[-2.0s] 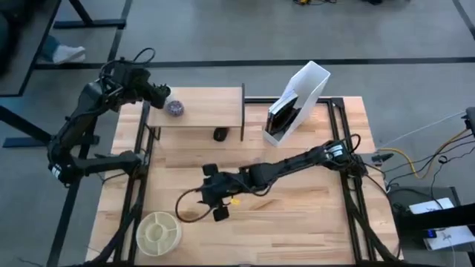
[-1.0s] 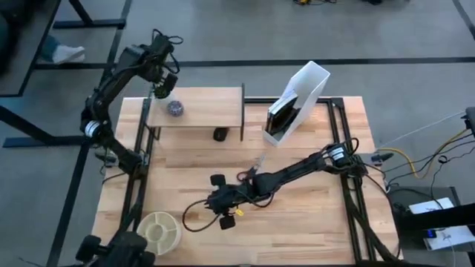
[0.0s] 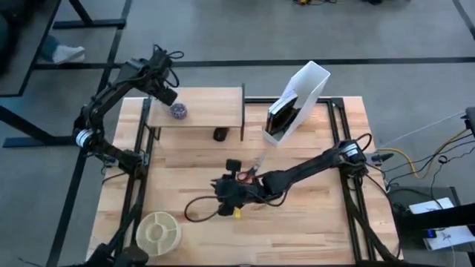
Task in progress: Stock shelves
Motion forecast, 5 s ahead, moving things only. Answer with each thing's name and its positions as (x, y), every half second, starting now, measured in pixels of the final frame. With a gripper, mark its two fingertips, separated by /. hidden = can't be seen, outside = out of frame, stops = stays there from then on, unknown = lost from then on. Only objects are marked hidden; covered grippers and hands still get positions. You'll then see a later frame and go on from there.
purple potted succulent: (179, 112) (186, 116) (193, 119) (195, 121) (195, 122) (195, 122) (196, 123) (193, 122) (190, 140) (186, 158) (195, 185)
green plant in white pot: (168, 99) (176, 102) (184, 105) stops
wooden shelf: (196, 110) (202, 112) (208, 113) stops
left gripper: (161, 97)/(170, 88) (166, 101)/(175, 91) (171, 105)/(180, 94) (174, 105)/(182, 95) (174, 105)/(183, 96) (174, 105)/(183, 96) (174, 105)/(183, 96) (174, 105)/(183, 96) (170, 105)/(177, 94) (165, 105)/(171, 92) (166, 107)/(168, 93)
right gripper: (211, 185)/(212, 180) (204, 161)/(208, 154) (198, 137)/(205, 127) (199, 132)/(206, 116) (197, 132)/(206, 114) (194, 130)/(205, 112) (191, 128)/(204, 111) (186, 128)/(194, 113) (185, 146)/(190, 131) (183, 164)/(186, 149) (192, 192)/(196, 177)

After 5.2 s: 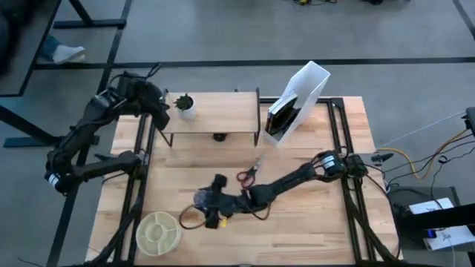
purple potted succulent: (202, 199) (236, 200) (229, 185) (229, 183) hidden hidden hidden (229, 182) stops
green plant in white pot: (186, 106) (186, 106) (189, 105) (189, 105) (189, 105) (189, 105) (189, 105) (192, 107) (199, 109) stops
left gripper: (168, 108)/(168, 93) (177, 111)/(172, 97) (179, 111)/(174, 98) (179, 111)/(174, 98) (178, 110)/(175, 98) (176, 109)/(175, 98) (174, 108)/(176, 98) (183, 110)/(186, 100) (187, 113)/(188, 106) stops
right gripper: (199, 206)/(203, 191) (231, 207)/(240, 191) (222, 193)/(233, 178) (221, 190)/(233, 175) (216, 185)/(227, 169) (207, 178)/(216, 160) (198, 171)/(206, 151) (203, 139)/(211, 120) (202, 123)/(213, 105) (198, 119)/(209, 100) (197, 120)/(208, 101)

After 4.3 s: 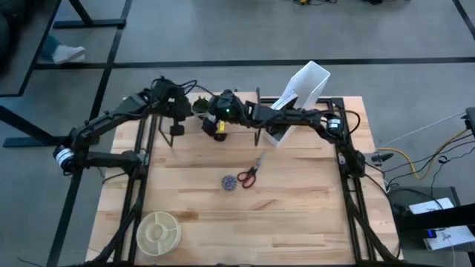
green plant in white pot: (202, 110) (201, 111) (200, 111) (199, 112) (199, 145) (219, 172) (240, 199) (242, 195) stops
left gripper: (191, 114)/(191, 108) (189, 115)/(189, 109) (187, 115)/(187, 110) (185, 116)/(184, 111) (181, 116)/(179, 113) (182, 117)/(181, 114) (184, 119)/(183, 116) (191, 122)/(190, 119) (201, 141)/(199, 138) (208, 160)/(207, 157) (215, 168)/(214, 161)
right gripper: (198, 119)/(210, 100) (198, 119)/(209, 101) (197, 120)/(207, 102) (197, 121)/(206, 102) (198, 154)/(203, 135) (219, 182)/(224, 162) (239, 209)/(246, 188) (238, 205)/(250, 186) stops

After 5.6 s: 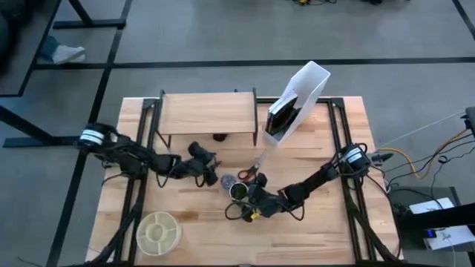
purple potted succulent: (228, 181) (228, 181) (228, 181) (228, 181) (228, 181) (228, 181) (228, 181) (228, 181) (225, 189) (222, 197) (221, 199)
green plant in white pot: (239, 191) (238, 197) (236, 202) (237, 196) stops
black computer mouse: (221, 131) (221, 131) (221, 131) (221, 131) (221, 131) (220, 128) (220, 128) (221, 128) (231, 148) (242, 162) (243, 164)
left gripper: (222, 162)/(216, 154) (224, 154)/(215, 146) (227, 147)/(214, 139) (227, 138)/(211, 133) (227, 132)/(211, 128) (226, 129)/(210, 126) (226, 130)/(212, 126) (227, 131)/(214, 126) (235, 153)/(225, 144) (243, 168)/(238, 156) (244, 171)/(240, 158)
right gripper: (234, 202)/(249, 183) (233, 207)/(245, 188) (232, 213)/(241, 193) (234, 207)/(246, 187) (233, 205)/(246, 186) (233, 206)/(246, 186) (234, 206)/(247, 186) (239, 205)/(251, 184) (251, 201)/(259, 179) (257, 198)/(264, 177) (265, 173)/(278, 155)

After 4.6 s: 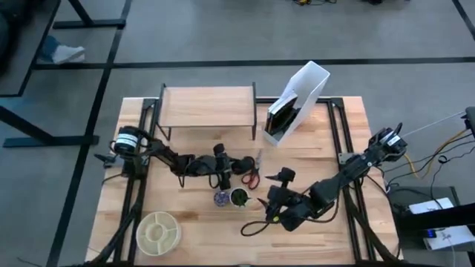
black computer mouse: (243, 165) (243, 164) (240, 164) (238, 163) (235, 163) stops
black calculator: (284, 122) (284, 122) (284, 122) (284, 122) (284, 122) (284, 122) (284, 122) (282, 123) (284, 142) (288, 165) (292, 188)
left gripper: (244, 171)/(240, 158) (244, 171)/(240, 158) (239, 171)/(236, 159) (232, 172)/(230, 160) (225, 173)/(224, 162) (220, 174)/(220, 163) stops
right gripper: (258, 198)/(265, 177) (267, 166)/(281, 150) (270, 150)/(287, 135) (270, 144)/(287, 129) (271, 138)/(287, 124) (272, 134)/(287, 121) (274, 132)/(284, 124) (274, 135)/(281, 129) (278, 150)/(284, 144) (284, 168)/(287, 161) (289, 185)/(291, 179)

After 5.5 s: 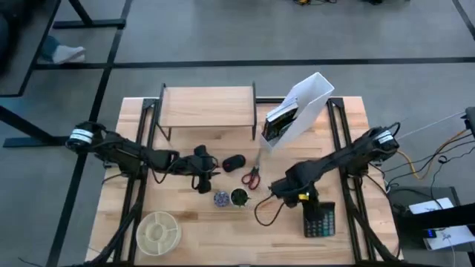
white file holder: (298, 111) (298, 111) (298, 111) (298, 111) (298, 111) (304, 110) (304, 110) (305, 106) (305, 105) (307, 105) (310, 105)
black calculator: (319, 220) (333, 232) stops
right gripper: (311, 210)/(313, 203) (323, 221)/(326, 214) (319, 218)/(327, 206) (278, 177)/(281, 160) (272, 144)/(278, 129) (281, 139)/(282, 125) (282, 142)/(279, 125) (284, 138)/(282, 123) (283, 136)/(281, 122) (288, 133)/(285, 123) (293, 131)/(289, 123)

